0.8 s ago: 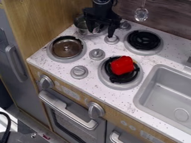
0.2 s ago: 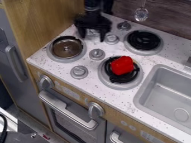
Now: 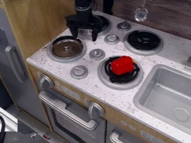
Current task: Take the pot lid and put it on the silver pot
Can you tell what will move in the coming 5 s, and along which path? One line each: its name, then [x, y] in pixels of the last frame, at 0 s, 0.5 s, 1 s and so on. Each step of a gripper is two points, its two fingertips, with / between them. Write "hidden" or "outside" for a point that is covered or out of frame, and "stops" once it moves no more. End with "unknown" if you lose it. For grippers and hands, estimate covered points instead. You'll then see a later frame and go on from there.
round metal pot lid: [67, 48] [67, 48] [67, 48] [67, 48] [66, 49] [71, 42] [80, 28] [86, 22] [90, 23] stops
black robot gripper: [75, 39]/[94, 41] [66, 44]/[84, 46] [60, 48]/[77, 49] [61, 49]/[72, 48] [62, 50]/[70, 49] [68, 43]/[74, 42] [76, 29]/[83, 29] [82, 22]/[89, 23] [86, 23]/[93, 24] [88, 22]/[94, 23] [87, 21]/[94, 22]

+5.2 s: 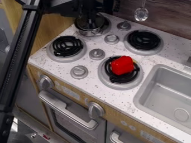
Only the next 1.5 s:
round metal pot lid: [90, 21] [86, 24] [84, 27] [83, 30]
black robot gripper: [87, 21]/[93, 22] [82, 25]/[88, 26] [80, 22]/[89, 23] [78, 12]/[94, 14]

